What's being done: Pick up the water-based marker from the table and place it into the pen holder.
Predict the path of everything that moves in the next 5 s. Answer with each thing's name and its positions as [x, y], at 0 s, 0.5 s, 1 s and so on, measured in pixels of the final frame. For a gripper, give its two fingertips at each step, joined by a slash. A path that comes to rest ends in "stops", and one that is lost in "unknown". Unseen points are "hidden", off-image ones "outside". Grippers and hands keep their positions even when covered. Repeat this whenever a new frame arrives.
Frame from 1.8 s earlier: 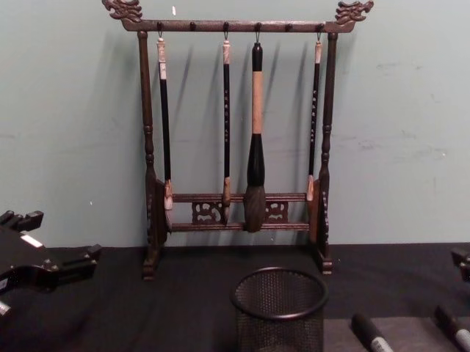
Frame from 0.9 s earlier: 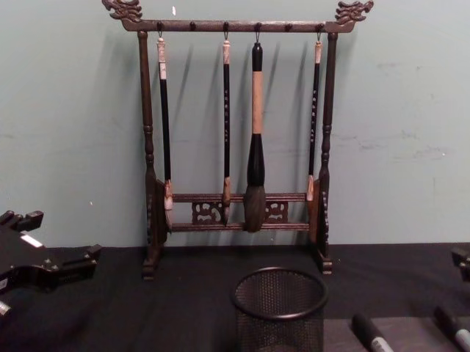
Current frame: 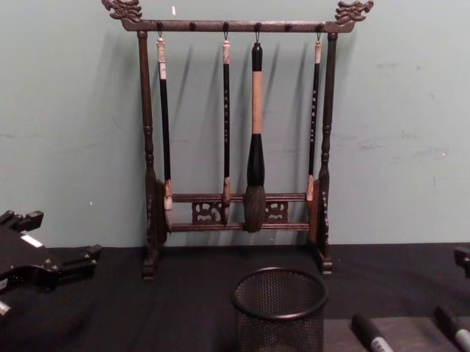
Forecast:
black-capped grey marker: [466, 342] [466, 342] [466, 342] [466, 342] [466, 342] [466, 342] [466, 342] [465, 343] [463, 338] [462, 328] [460, 309]
robot's right gripper: [462, 254]/outside [452, 296]/outside [444, 323]/outside [439, 337]/outside [438, 342]/outside [437, 349]/outside [437, 350]/outside [447, 345]/outside [457, 341]/[468, 337] [457, 336]/[467, 332] [453, 307]/[463, 304]

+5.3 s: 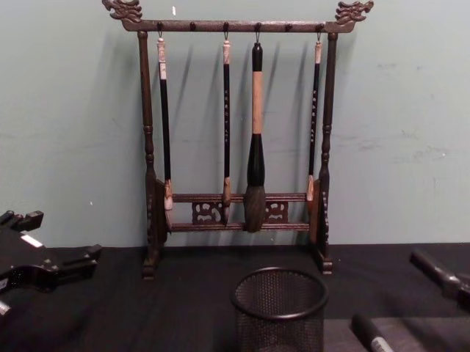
black-capped grey marker: [458, 290] [457, 268] [449, 254] [424, 242] [388, 233] [348, 224] [303, 217] [269, 221] [250, 224] [256, 257] [267, 299]
robot's right gripper: [449, 288]/[459, 285] [450, 263]/[459, 260] [442, 252]/[452, 248] [419, 240]/[429, 236] [378, 230]/[388, 225] [341, 220]/[350, 214] [290, 212]/[300, 206] [256, 219]/[266, 213] [232, 222]/[242, 215] [230, 224]/[245, 213] [218, 230]/[255, 206]

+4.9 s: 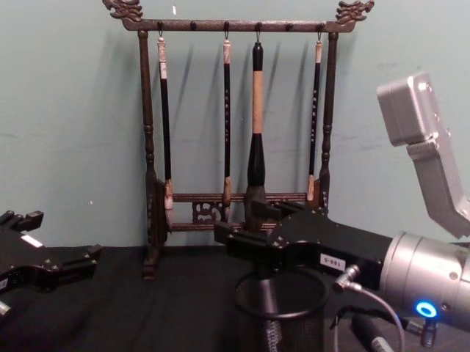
black-capped grey marker: [269, 299] [258, 298] stops
robot's right gripper: [220, 229]/[253, 207] [215, 234]/[261, 204] [219, 233]/[265, 203] [254, 227]/[303, 201] [302, 224]/[352, 200] [336, 232]/[389, 210] [354, 254]/[407, 236] [354, 291]/[407, 276] [347, 322]/[399, 305] [343, 336]/[394, 317] [341, 340]/[391, 322]

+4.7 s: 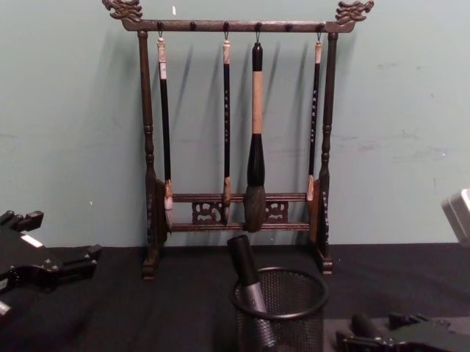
black-capped grey marker: [383, 348] [383, 348] [383, 349] [383, 349] [385, 350] [386, 348] [388, 342] [389, 327] [380, 294] [366, 256] [340, 229]
robot's right gripper: [342, 339]/[393, 320] [339, 341]/[390, 322] [339, 341]/[389, 322] [346, 338]/[381, 325] [358, 334]/[373, 328] [356, 331]/[370, 327] [356, 320]/[369, 315] [356, 304]/[368, 300] [343, 265]/[356, 261] [330, 227]/[343, 223] [306, 194]/[319, 190]

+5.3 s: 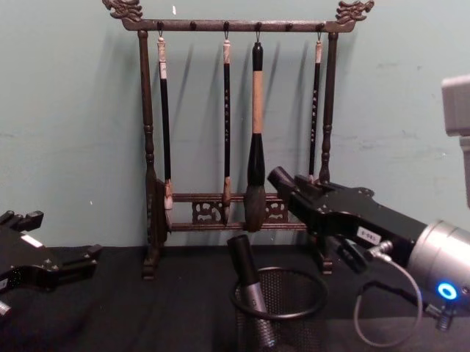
black-capped grey marker: [319, 220] [291, 217] [276, 223] [268, 229] [264, 277] [263, 298] stops
robot's right gripper: [284, 187]/[296, 183] [257, 183]/[269, 179] [237, 190]/[249, 185] [229, 199]/[241, 193] [229, 200]/[242, 194] [217, 205]/[250, 187] [214, 209]/[259, 185] [238, 207]/[283, 186] [284, 201]/[330, 183] [326, 213]/[374, 198] [346, 242]/[393, 228]

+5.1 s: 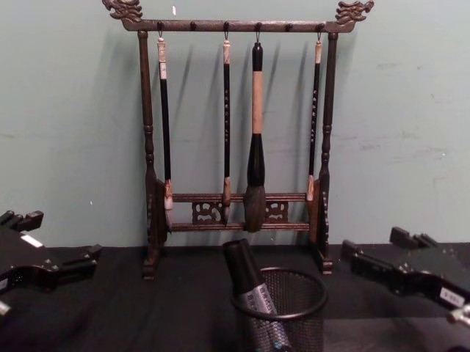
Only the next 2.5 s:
robot's right gripper: [346, 247]/[393, 232] [350, 267]/[396, 252] stops

